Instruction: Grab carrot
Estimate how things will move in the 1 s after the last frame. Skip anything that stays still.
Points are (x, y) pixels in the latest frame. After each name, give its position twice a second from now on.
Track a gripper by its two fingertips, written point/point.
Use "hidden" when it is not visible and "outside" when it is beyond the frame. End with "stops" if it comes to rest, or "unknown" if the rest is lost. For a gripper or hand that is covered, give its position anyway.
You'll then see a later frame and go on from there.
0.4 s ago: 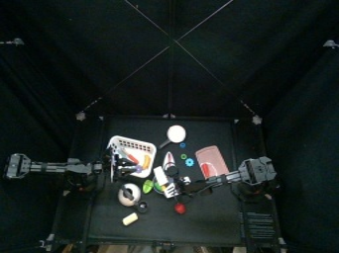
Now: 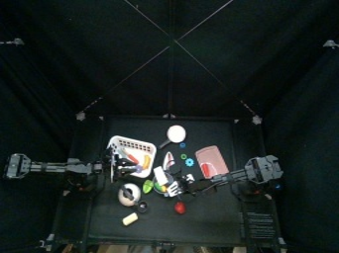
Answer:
right gripper: (166, 173)/(174, 164) (175, 176)/(187, 171) (175, 177)/(186, 172)

